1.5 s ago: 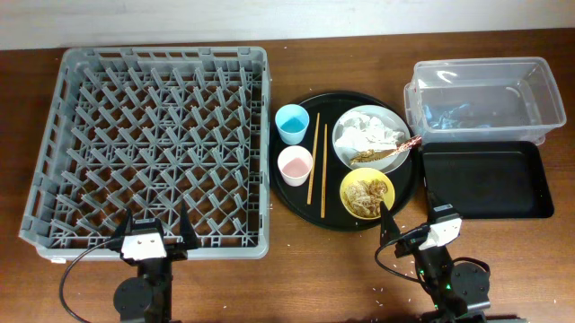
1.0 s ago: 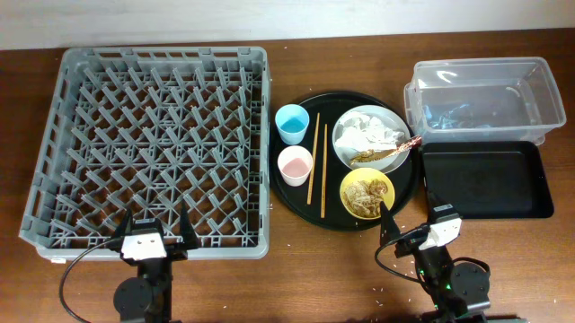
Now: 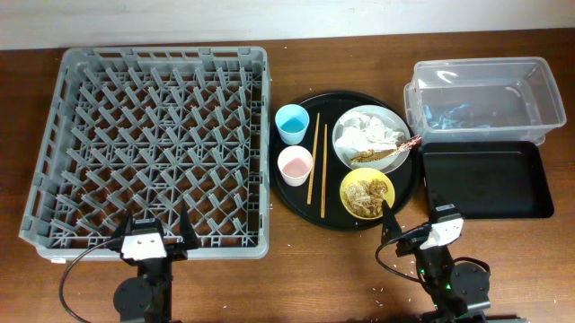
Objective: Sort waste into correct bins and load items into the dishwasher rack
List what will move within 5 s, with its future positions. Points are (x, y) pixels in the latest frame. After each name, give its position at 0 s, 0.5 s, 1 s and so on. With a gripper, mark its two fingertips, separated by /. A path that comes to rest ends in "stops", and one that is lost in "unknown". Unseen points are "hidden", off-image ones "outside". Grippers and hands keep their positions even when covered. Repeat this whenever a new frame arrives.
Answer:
crumpled white napkin: (367, 135) (367, 135) (367, 135) (363, 134) (358, 133) (354, 133) (434, 85) (454, 103) stops
gold foil wrapper: (385, 152) (385, 152) (385, 152) (378, 149) (371, 145) (363, 142) (433, 97) hidden hidden hidden hidden
yellow bowl: (367, 193) (367, 193) (367, 193) (367, 193) (367, 193) (367, 193) (367, 193) (367, 193) (367, 193) (367, 193) (372, 181)
robot's right gripper: (385, 202)/(429, 192) (400, 203)/(450, 187) (395, 143)/(447, 130) (373, 116)/(408, 141) (363, 124)/(389, 150) (368, 123)/(368, 123) (490, 80)/(490, 80) (454, 82)/(484, 105) (332, 176)/(356, 173) (334, 197)/(344, 192) (347, 201)/(347, 201)

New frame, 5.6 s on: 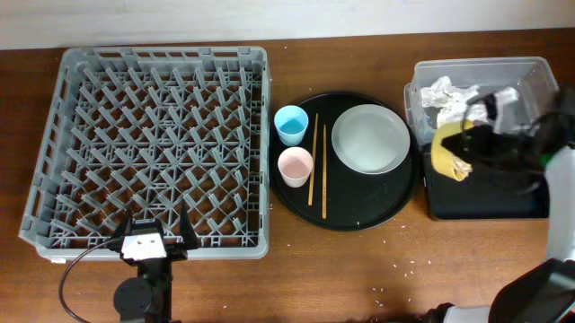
yellow bowl: (452, 151) (471, 145) (495, 158) (413, 177) (367, 191) stops
food scraps: (459, 163) (473, 188) stops
pink cup: (296, 167) (296, 167) (296, 167) (296, 167) (297, 170) (298, 172) (298, 172) (298, 171) (301, 153) (300, 128) (280, 124)
robot's left gripper: (131, 211)/(181, 204) (131, 211)/(181, 204) (131, 211)/(181, 204) (131, 211)/(181, 204) (131, 211)/(181, 204) (131, 211)/(181, 204) (131, 211)/(181, 204) (131, 211)/(181, 204) (139, 205)/(186, 200) (192, 170)/(221, 150) (242, 151)/(238, 136)
robot's right gripper: (442, 142)/(442, 142) (479, 141)/(479, 141) (510, 148)/(510, 148) (366, 172)/(366, 173) (331, 185)/(349, 181) (304, 159)/(324, 159) (304, 162)/(320, 163) (309, 168)/(318, 168) (332, 136)/(332, 136) (323, 130)/(324, 130) (299, 121)/(299, 121)

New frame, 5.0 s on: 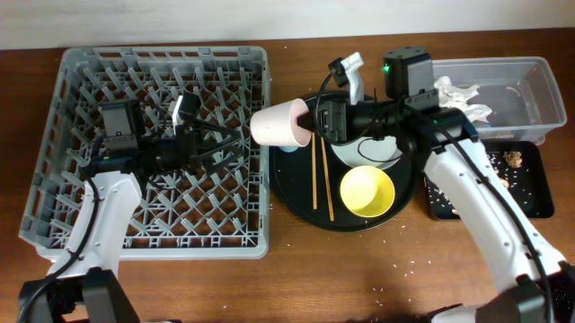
pink cup: (280, 124) (241, 136) (230, 144) (233, 150) (235, 192) (237, 203) stops
blue cup: (288, 131) hidden (288, 131) (288, 131) (288, 131) (288, 132) (287, 133) (292, 108) (259, 121) (248, 122) (241, 121)
robot's left gripper: (242, 151)/(238, 136) (238, 148)/(233, 138) (241, 148)/(236, 139) (219, 147)/(242, 137) (227, 189)/(255, 192) (218, 151)/(259, 153) (209, 133)/(241, 131) (251, 125)/(271, 117) (261, 134)/(258, 126) (259, 131)/(256, 125) (239, 125)/(237, 121)
robot's right gripper: (299, 121)/(299, 121) (257, 130)/(258, 130) (239, 143)/(243, 142) (314, 146)/(349, 150) (343, 143)/(384, 144) (299, 127)/(331, 130) (303, 135)/(303, 135) (317, 105)/(317, 105) (274, 118)/(275, 118) (264, 123)/(264, 123) (256, 126)/(271, 127)

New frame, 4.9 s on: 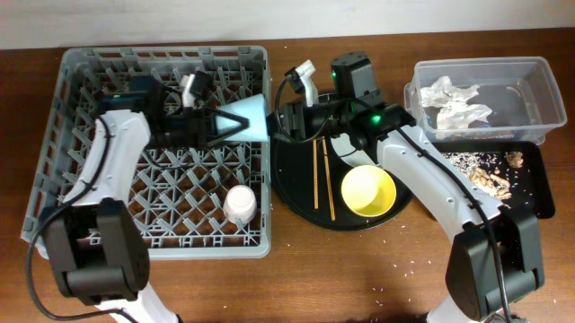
yellow bowl: (367, 191) (367, 191) (367, 191) (367, 191) (368, 191) (371, 190) (373, 189) (330, 150) (220, 55) (215, 53) (232, 70)
blue cup: (243, 119) (234, 127) (235, 137) (236, 147) (237, 154) stops
robot's left gripper: (253, 128)/(250, 124) (218, 131)/(242, 131) (227, 145)/(251, 149) (229, 141)/(249, 144) (216, 147)/(257, 154) (289, 135)/(314, 142) (337, 173)/(354, 177) (343, 177)/(343, 177) (199, 41)/(199, 41) (202, 51)/(202, 51) (219, 68)/(219, 68)
robot's right gripper: (259, 127)/(264, 127) (310, 129)/(342, 134) (350, 127)/(385, 133) (352, 130)/(388, 136) (352, 130)/(388, 136) (421, 108)/(461, 122) (429, 116)/(468, 133) (427, 118)/(467, 135) (392, 120)/(431, 133) stops

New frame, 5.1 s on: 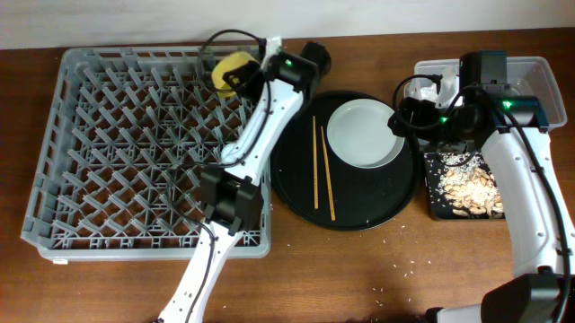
yellow bowl: (235, 74) (241, 92) (242, 92) (243, 92) hidden (243, 92) stops
light grey plate: (366, 134) (366, 134) (366, 134) (357, 124) (315, 83) hidden hidden hidden (199, 83) (199, 83) hidden
wooden chopstick: (314, 162) (314, 162) (314, 162) (314, 162) (314, 162) (314, 162) (314, 162) (314, 162) (314, 162) (315, 162) (285, 138)
wooden chopstick: (327, 173) (327, 173) (327, 173) (327, 173) (327, 173) (327, 173) (327, 173) (327, 173) (327, 173) (327, 173) (341, 181)
robot's left gripper: (225, 77)/(227, 78) (244, 87)/(278, 101) (317, 115)/(335, 116) (338, 130)/(338, 130) (218, 49)/(218, 49) (141, 40)/(141, 40) (166, 62)/(173, 63) (260, 97)/(289, 108) (307, 152)/(327, 155) (304, 172)/(320, 175) (317, 177)/(317, 177)

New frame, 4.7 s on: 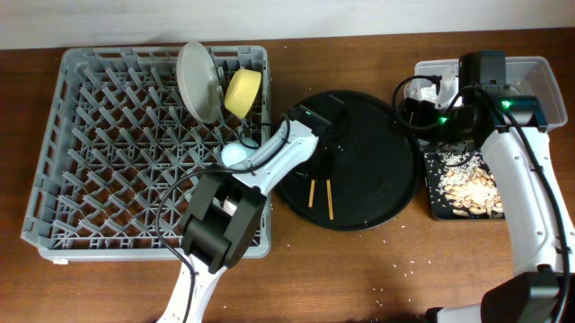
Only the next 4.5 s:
wooden chopstick: (316, 161) (264, 123) (216, 101) (216, 134) (216, 168) (216, 175) stops
wooden chopstick: (327, 173) (350, 187) (368, 197) (368, 197) (368, 197) (368, 197) (368, 197) (368, 197) (365, 197) (255, 159)
robot's left gripper: (305, 173)/(317, 176) (319, 170)/(319, 170) (201, 125)/(201, 125) (191, 173)/(212, 173) (317, 154)/(332, 168) (354, 176)/(367, 192) (365, 192)/(372, 207) (365, 191)/(369, 198) (371, 195)/(371, 195) (296, 125)/(296, 125)
robot's right gripper: (389, 123)/(429, 136) (389, 123)/(429, 136) (389, 123)/(429, 136) (389, 123)/(429, 136) (389, 123)/(429, 136) (505, 104)/(546, 137) (512, 106)/(553, 141) stops

